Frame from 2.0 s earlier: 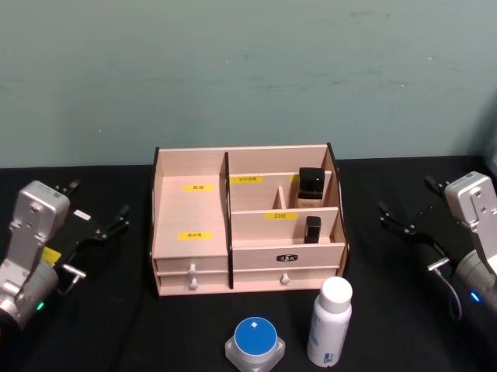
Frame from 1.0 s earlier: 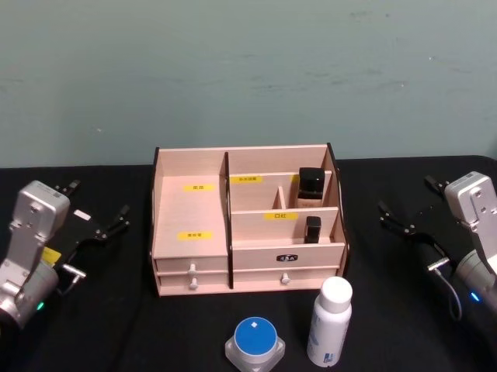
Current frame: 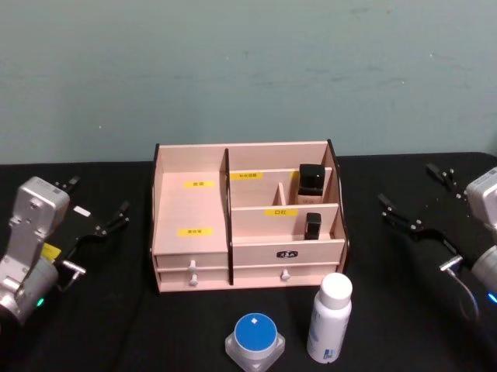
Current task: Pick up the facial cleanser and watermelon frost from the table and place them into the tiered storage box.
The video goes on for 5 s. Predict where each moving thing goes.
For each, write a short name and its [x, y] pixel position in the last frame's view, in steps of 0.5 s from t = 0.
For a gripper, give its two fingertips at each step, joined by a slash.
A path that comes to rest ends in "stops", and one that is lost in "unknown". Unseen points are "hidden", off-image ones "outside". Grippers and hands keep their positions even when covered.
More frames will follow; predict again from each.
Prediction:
white bottle: [330, 319] [330, 319] [330, 319] [330, 319] [330, 319] [330, 320] [330, 321] [330, 322] [330, 322] [321, 298] [298, 221]
robot's right gripper: [387, 197]/[433, 167] [380, 199]/[429, 156] [353, 269]/[390, 217] [341, 307]/[372, 260] [330, 323]/[359, 278] [321, 326]/[349, 282] [309, 328]/[336, 286] [308, 326]/[332, 288] [312, 319]/[328, 294] [304, 304]/[320, 278] [280, 210]/[303, 187]

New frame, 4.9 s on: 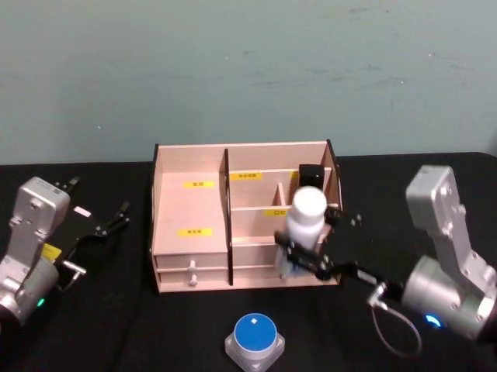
white bottle: [301, 232] [283, 173] [268, 158] [259, 160] [259, 163] [256, 170] [257, 175] [262, 182] stops
robot's right gripper: [282, 231]/[303, 207] [265, 163]/[289, 143] [250, 154]/[273, 135] [240, 159]/[262, 140] [241, 160]/[263, 141] [239, 166]/[260, 148] [240, 170]/[261, 152] [236, 174]/[266, 148] [251, 152]/[288, 121] [253, 154]/[291, 113] [255, 292]/[281, 241]

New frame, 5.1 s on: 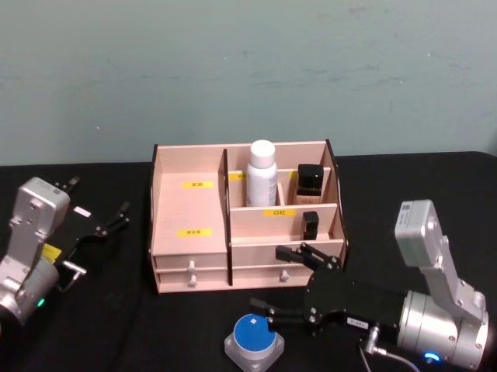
jar with blue lid: [255, 343] [255, 343] [255, 344] [255, 345] [255, 346] [255, 346] [256, 341] [255, 339] [254, 334] [218, 293] [195, 244]
robot's right gripper: [255, 300]/[281, 250] [257, 327]/[280, 277] [248, 338]/[268, 288] [242, 343]/[261, 293] [234, 347]/[253, 298] [232, 346]/[250, 298] [233, 341]/[248, 302] [234, 339]/[247, 304] [234, 338]/[248, 303] [191, 293]/[206, 257] [167, 240]/[186, 205]

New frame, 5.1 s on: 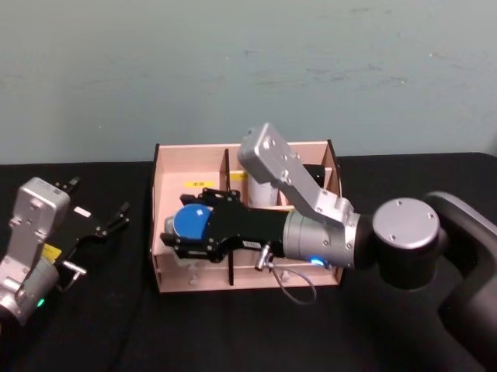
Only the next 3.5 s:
jar with blue lid: [192, 234] [195, 213] [195, 214] [197, 219] stops
robot's right gripper: [167, 232]/[185, 198] [171, 212]/[190, 179] [171, 210]/[189, 179] [173, 214]/[192, 184] [170, 219]/[195, 179] [173, 199]/[201, 153] [241, 166]/[282, 122] [362, 173]/[415, 146]

